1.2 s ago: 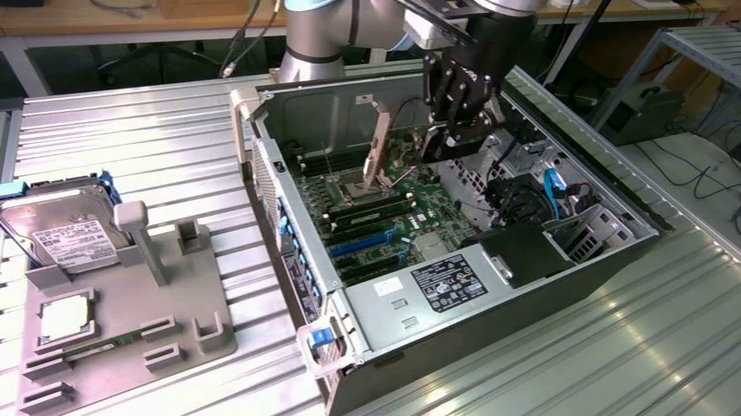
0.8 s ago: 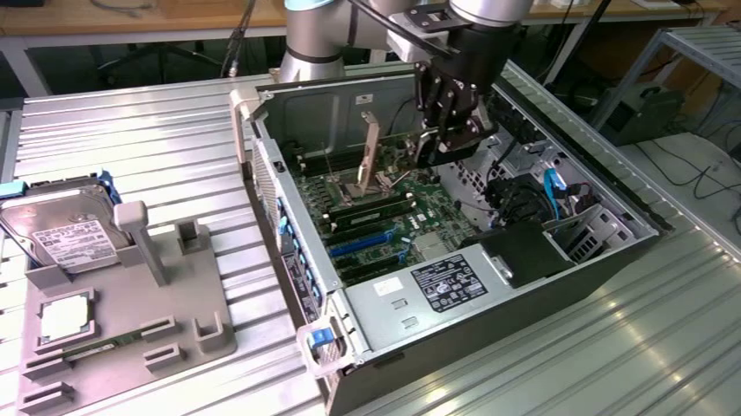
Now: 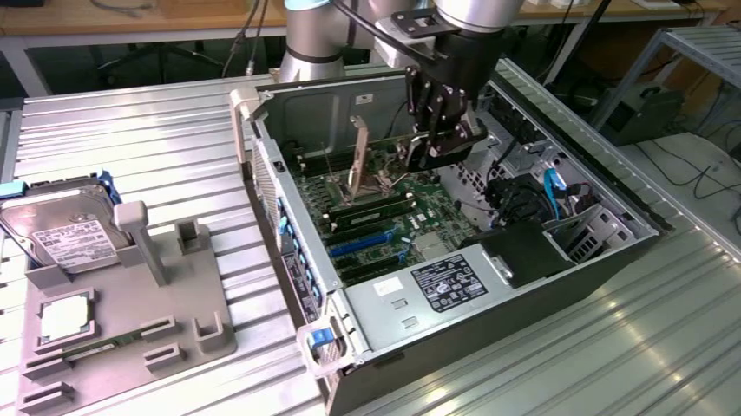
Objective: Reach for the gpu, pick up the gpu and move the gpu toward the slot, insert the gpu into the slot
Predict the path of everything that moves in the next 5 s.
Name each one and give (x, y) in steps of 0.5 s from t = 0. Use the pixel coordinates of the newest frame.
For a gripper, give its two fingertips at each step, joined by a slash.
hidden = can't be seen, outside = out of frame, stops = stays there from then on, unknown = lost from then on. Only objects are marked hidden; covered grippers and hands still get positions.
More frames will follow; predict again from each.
graphics card: (410, 151) (406, 156) (401, 160) (397, 164) (393, 169) (390, 173) (386, 176) (384, 179) (381, 183) (379, 186) (377, 190)
gripper: (419, 154)/(426, 165) (412, 158)/(419, 168) (407, 160)/(414, 171) (404, 165)/(410, 175) (402, 169)/(408, 180) (400, 174)/(406, 185) (396, 177)/(402, 187) (394, 180)/(400, 190) (391, 183)/(397, 194) (387, 186)/(393, 197) (386, 189)/(391, 199)

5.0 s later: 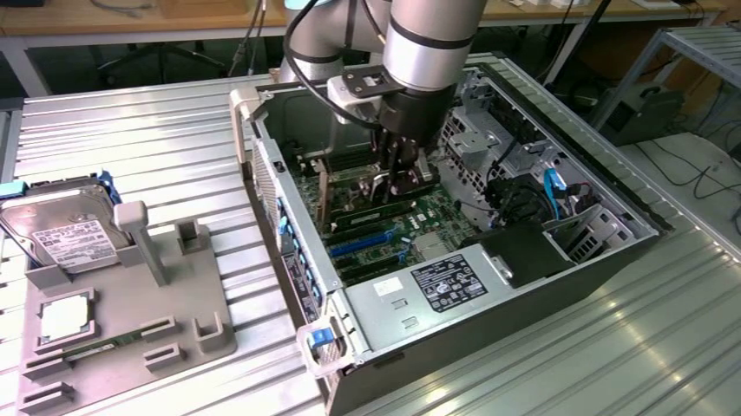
graphics card: (377, 190) (377, 192) (376, 195) (375, 198) (374, 200) (373, 203) (372, 205) (371, 207) (370, 210) stops
gripper: (386, 189)/(391, 199) (384, 191)/(389, 201) (384, 195)/(390, 205) (383, 197)/(389, 208) (384, 200)/(389, 210) (384, 202)/(389, 212) (381, 204)/(387, 215) (381, 208)/(387, 218) (381, 210)/(386, 221) stops

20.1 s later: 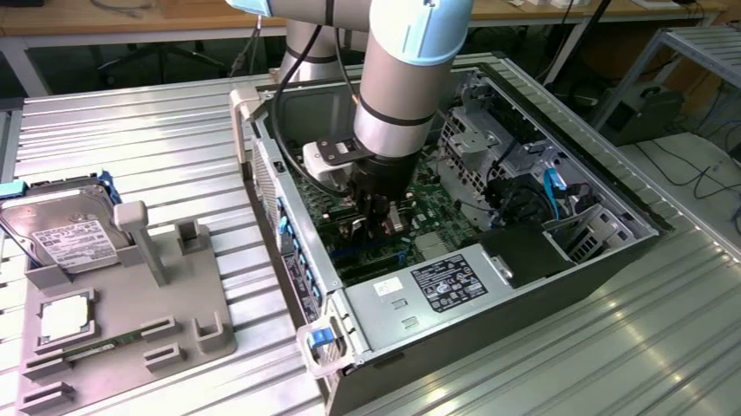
gripper: (362, 230)/(367, 241) (362, 231)/(367, 241) (361, 232)/(367, 242) (361, 232)/(367, 242) (360, 234)/(365, 244) (360, 234)/(365, 244) (360, 234)/(365, 244) (359, 230)/(367, 245) (361, 224)/(368, 239) (362, 216)/(370, 231) (364, 210)/(372, 226)

